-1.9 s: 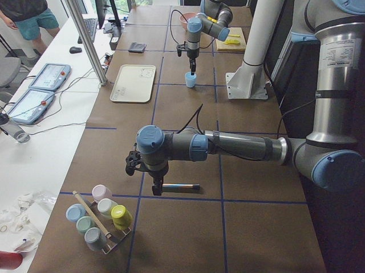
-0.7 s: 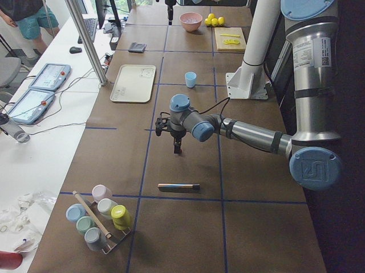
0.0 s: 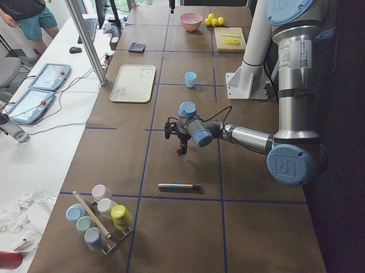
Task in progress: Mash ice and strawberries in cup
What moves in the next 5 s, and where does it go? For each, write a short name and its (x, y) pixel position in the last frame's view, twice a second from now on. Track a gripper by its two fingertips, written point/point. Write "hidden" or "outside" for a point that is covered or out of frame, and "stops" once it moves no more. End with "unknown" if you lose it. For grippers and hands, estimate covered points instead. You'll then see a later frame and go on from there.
robot's left gripper: (183, 154)/(183, 141) (183, 156)/(183, 143) (182, 157)/(182, 145) (180, 158)/(179, 147) (179, 158)/(178, 147) (178, 156)/(178, 146) (178, 156)/(178, 148) (178, 157)/(178, 148) (178, 156)/(178, 149) (178, 153)/(178, 149) (176, 139)/(175, 135)

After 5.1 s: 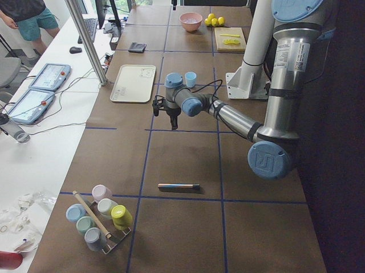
robot's left gripper: (174, 131)/(173, 127) (178, 101)/(178, 98) (188, 84)/(187, 81) (191, 77)/(191, 74) (194, 76)/(193, 74) (193, 75)/(193, 73) (193, 77)/(192, 71) (190, 78)/(190, 71) (184, 90)/(184, 81) (170, 107)/(173, 97) (164, 138)/(168, 126)
robot's right gripper: (173, 9)/(172, 3) (177, 4)/outside (178, 3)/outside (178, 3)/outside (179, 3)/outside (178, 3)/outside (178, 3)/outside (179, 3)/outside (178, 1)/outside stops

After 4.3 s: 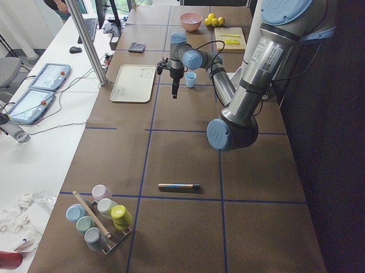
robot's left gripper: (175, 99)/(177, 89) (164, 125)/(168, 114) (164, 161)/(169, 147) (160, 184)/(163, 168) (161, 191)/(162, 176) (161, 194)/(162, 178) (164, 195)/(164, 178) (166, 192)/(166, 176) (166, 192)/(167, 177) (167, 191)/(167, 178) (168, 190)/(168, 180)

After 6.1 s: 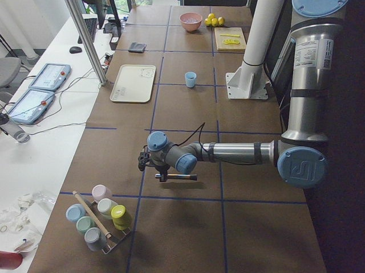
steel muddler with black tip: (177, 177) (170, 156) (162, 136) (155, 115) (160, 94) (166, 73) (174, 62) (184, 55) (188, 53) (189, 56) (188, 59)
robot's left gripper: (166, 180)/(166, 175) (159, 157)/(160, 152) (151, 129)/(153, 125) (143, 112)/(146, 108) (146, 92)/(149, 89) (157, 69)/(160, 65) (163, 52)/(166, 49) (178, 49)/(180, 45) (184, 45)/(186, 42) (186, 49)/(189, 46) (183, 55)/(186, 52)

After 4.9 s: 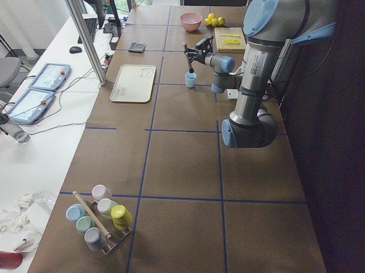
steel muddler with black tip: (189, 59) (188, 59) (187, 59) (186, 60) (186, 62) (186, 64) (186, 66) (186, 67) (186, 66) (182, 64) (170, 68)
robot's left gripper: (185, 52)/(188, 50) (181, 56)/(184, 54) (182, 53)/(185, 51) (182, 54)/(185, 51) (182, 56)/(185, 53) (183, 58)/(186, 56) (183, 60)/(186, 58) (182, 63)/(185, 60) (182, 61)/(185, 59) (181, 55)/(184, 52) (169, 47)/(172, 44)

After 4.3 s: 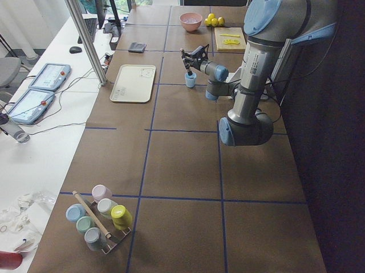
steel muddler with black tip: (186, 63) (174, 66) (162, 70) (155, 78) (163, 106) (172, 133) (179, 158) (178, 168) (177, 178) (175, 182) (172, 184)
robot's left gripper: (182, 57)/(185, 55) (175, 48)/(179, 46) (158, 52)/(161, 49) (142, 73)/(145, 69) (148, 104)/(149, 100) (160, 136)/(161, 132) (168, 162)/(169, 158) (170, 178)/(171, 174) (167, 184)/(168, 179) (163, 186)/(164, 181) (161, 187)/(161, 182)

